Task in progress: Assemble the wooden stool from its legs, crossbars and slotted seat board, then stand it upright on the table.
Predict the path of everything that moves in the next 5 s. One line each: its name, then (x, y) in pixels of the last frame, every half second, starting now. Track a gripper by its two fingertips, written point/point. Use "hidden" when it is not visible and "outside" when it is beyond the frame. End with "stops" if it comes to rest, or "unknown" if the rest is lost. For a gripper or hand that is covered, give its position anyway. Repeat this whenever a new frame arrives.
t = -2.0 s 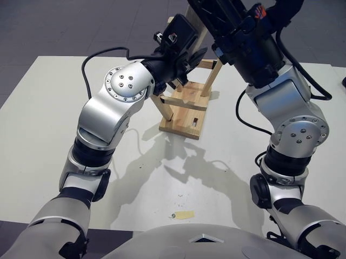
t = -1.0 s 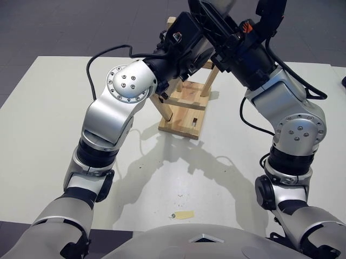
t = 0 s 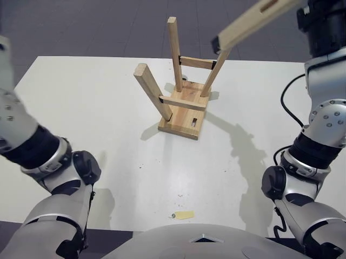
wooden stool frame: (184, 89) (185, 89) (190, 88) (196, 87) (202, 85) (200, 86) (200, 87) (201, 87) (202, 88) (201, 88) (199, 87)
wooden stool leg: (265, 12) (242, 96) (243, 94) (245, 92) (247, 91) (244, 89) (242, 88) (244, 91) (245, 93) (244, 94) (241, 94)
left gripper: outside (26, 68)/(66, 65) (54, 67)/(95, 66) (83, 65)/(123, 66) (111, 64)/(152, 66) (131, 74)/(166, 80) (147, 75)/(179, 83) (146, 44)/(184, 49) (144, 12)/(190, 14) (191, 23)/(235, 34) (217, 36)/(252, 58)
right gripper: outside (256, 69)/(271, 71) (256, 67)/(271, 70) (256, 65)/(271, 69) (256, 63)/(271, 67) (251, 62)/(267, 66) (248, 61)/(263, 65) (249, 65)/(264, 69) (250, 70)/(265, 72) (247, 72)/(263, 74) (244, 72)/(260, 75)

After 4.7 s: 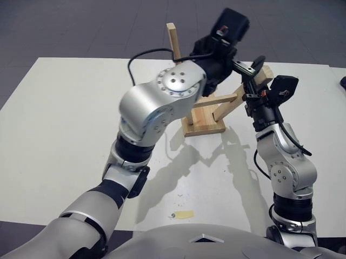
wooden stool leg: (243, 94) (240, 94) (238, 93) (237, 93) (236, 93) (236, 93) (235, 93) (233, 92) (232, 92) stops
left gripper: (222, 39)/(264, 56) (214, 33)/(243, 59) (206, 28)/(222, 62) (211, 55)/(217, 88) (209, 72)/(213, 102) (206, 76)/(211, 105) (204, 65)/(215, 99) (137, 38)/(176, 68) (53, 37)/(117, 54) (95, 78)/(141, 97) (141, 86)/(175, 112)
right gripper: (245, 72)/(261, 74) (243, 72)/(259, 75) (240, 72)/(256, 75) (239, 72)/(255, 75) (239, 72)/(255, 75) (239, 72)/(255, 75) (237, 72)/(253, 75) (234, 72)/(251, 74) (233, 72)/(249, 74) stops

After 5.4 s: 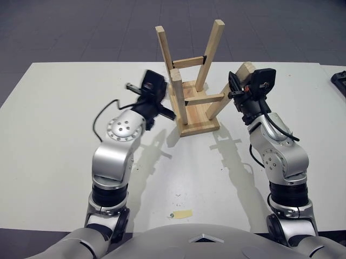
wooden stool frame: (192, 87) (192, 87) (190, 87) (191, 85) (192, 84) (190, 83) (188, 82) (186, 81) (186, 81) (175, 83) (162, 85)
wooden stool leg: (230, 91) (230, 91) (227, 91) (224, 92) (225, 92) (224, 90) (223, 88) (222, 86) (222, 84) (203, 90) (178, 97)
left gripper: (137, 87)/(174, 110) (96, 79)/(138, 90) (160, 14)/(192, 19) (148, 3)/(196, 9) (92, 0)/(147, 2) (102, 2)/(155, 2) (131, 4)/(179, 4) (148, 5)/(194, 6) outside (5, 0)/(59, 0) (2, 0)/(57, 0)
right gripper: (230, 71)/(246, 73) (230, 71)/(246, 73) (217, 89)/(232, 88) (217, 83)/(240, 80) outside outside outside (261, 2)/(284, 14) (270, 8)/(289, 27) (218, 69)/(236, 65) (197, 86)/(215, 69)

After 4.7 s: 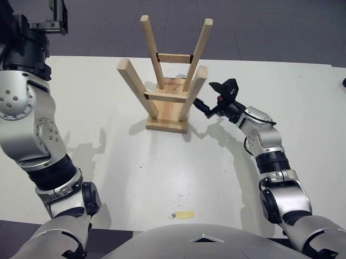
wooden stool frame: (169, 84) (157, 86) (157, 86) (157, 87) (152, 91) (139, 101) (133, 106) (133, 106) (128, 105) (122, 104) (121, 105)
wooden stool leg: (193, 93) (168, 99) (168, 99) (166, 99) (162, 104) (148, 119) (140, 125) (140, 125) (118, 123) (91, 122) (93, 124)
left gripper: (5, 0)/(59, 0) (0, 0)/(56, 0) (30, 0)/(89, 0) (34, 0)/(90, 0) (35, 0)/(90, 0) (34, 0)/(89, 0) (23, 0)/(82, 0) (72, 63)/(113, 80) (69, 48)/(109, 74) (46, 4)/(91, 37) (27, 40)/(66, 57)
right gripper: (192, 98)/(209, 83) (201, 78)/(219, 59) (171, 113)/(181, 95) (159, 108)/(170, 96) (152, 112)/(163, 102) (143, 132)/(152, 119) (153, 137)/(161, 110) (209, 53)/(223, 38) (216, 31)/(230, 23) (205, 35)/(218, 28) (194, 52)/(212, 44)

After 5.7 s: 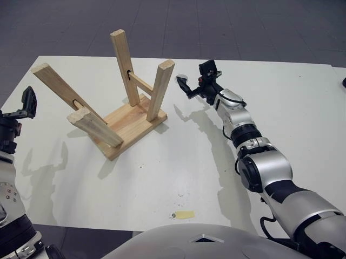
wooden stool frame: (118, 106) (122, 107) (128, 109) (134, 111) (134, 111) (136, 108) (138, 105) (145, 105) (155, 109) (166, 107) (168, 103)
wooden stool leg: (95, 127) (87, 124) (83, 123) (89, 125) (90, 125) (93, 123) (95, 120) (104, 106) (121, 94) (136, 89) (135, 85)
left gripper: (0, 91)/(30, 86) (38, 81)/(70, 80) (65, 65)/(100, 69) (42, 40)/(82, 45) (51, 84)/(81, 99) (72, 102)/(94, 118) (82, 105)/(101, 114) (93, 90)/(108, 98) (116, 72)/(126, 76) (136, 78)/(149, 71) (135, 78)/(154, 74)
right gripper: (177, 77)/(204, 66) (169, 91)/(185, 68) (158, 101)/(169, 72) (175, 89)/(197, 68) (191, 119)/(201, 89) (184, 124)/(192, 100) (175, 115)/(184, 101) (179, 96)/(188, 88) (183, 71)/(190, 69) (179, 60)/(185, 73) (167, 58)/(183, 76)

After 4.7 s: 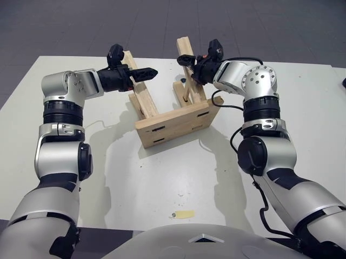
wooden stool frame: (170, 104) (168, 102) (166, 100) (163, 98) (163, 97) (163, 97) (163, 97) (163, 97) (162, 98) (161, 102) (162, 106)
wooden stool leg: (140, 86) (135, 84) (134, 83) (131, 83) (128, 81) stops
left gripper: (142, 83)/(158, 72) (131, 75)/(154, 74) (125, 71)/(152, 72) (123, 71)/(144, 64) (102, 72)/(112, 57) (71, 81)/(76, 75) (112, 95)/(133, 118) (128, 109)/(146, 135) (131, 113)/(147, 131) (132, 113)/(144, 125) (130, 114)/(141, 126)
right gripper: (177, 59)/(183, 80) (166, 59)/(185, 70) (165, 63)/(189, 64) (163, 68)/(185, 68) (165, 67)/(183, 72) (186, 68)/(200, 75) (227, 96)/(241, 79) (202, 117)/(211, 95) (194, 113)/(203, 97) (196, 114)/(203, 103) (200, 117)/(208, 105)

